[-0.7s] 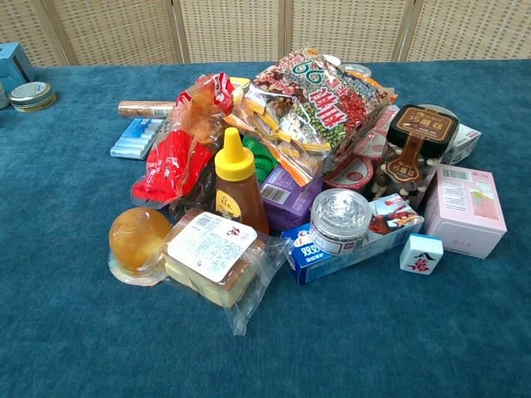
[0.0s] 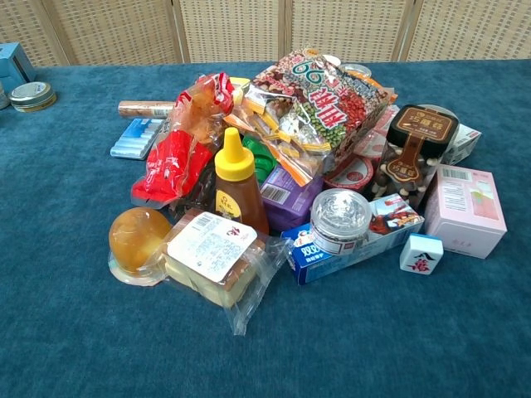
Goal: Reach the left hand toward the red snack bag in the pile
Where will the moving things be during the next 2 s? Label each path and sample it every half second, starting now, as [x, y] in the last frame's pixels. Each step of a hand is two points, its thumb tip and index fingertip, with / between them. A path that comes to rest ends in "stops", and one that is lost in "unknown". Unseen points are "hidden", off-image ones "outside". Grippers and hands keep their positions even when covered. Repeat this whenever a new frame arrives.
left hand: outside [16, 158]/[57, 66] [78, 158]/[139, 63] [89, 154]/[169, 73] [139, 164]/[222, 102]

